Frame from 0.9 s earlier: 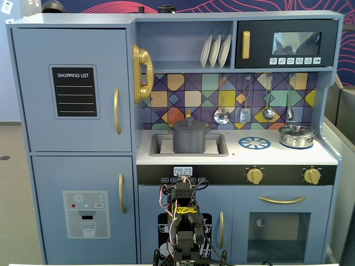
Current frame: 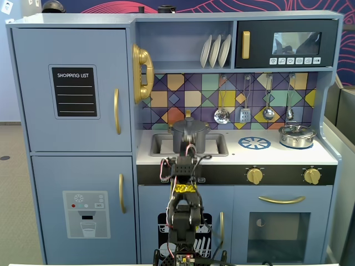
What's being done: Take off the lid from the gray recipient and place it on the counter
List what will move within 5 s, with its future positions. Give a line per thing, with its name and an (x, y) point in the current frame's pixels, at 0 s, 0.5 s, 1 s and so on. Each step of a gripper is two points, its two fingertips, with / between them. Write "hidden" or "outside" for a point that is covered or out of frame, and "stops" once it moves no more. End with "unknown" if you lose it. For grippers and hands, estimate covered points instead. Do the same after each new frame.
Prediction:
gray pot lid: (190, 125) (190, 125) (190, 125) (190, 125) (190, 125) (189, 119) (226, 127) (244, 137) (247, 148) stops
black robot gripper: (186, 145)/(191, 145) (182, 133)/(194, 133) (180, 124)/(197, 124) (181, 121)/(198, 121) (187, 119)/(193, 119) (186, 113)/(192, 113) (222, 121)/(228, 121) (241, 131)/(247, 132) (243, 142)/(250, 143) (241, 143)/(256, 147) (224, 134)/(238, 139)

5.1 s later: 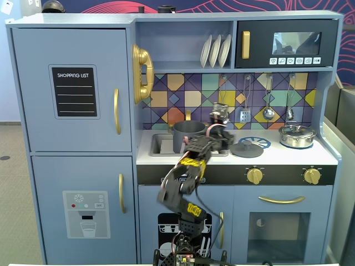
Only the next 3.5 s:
black robot gripper: (220, 132)/(233, 137) (193, 166)/(200, 167) (182, 184)/(186, 184) (180, 191)/(185, 191) stops

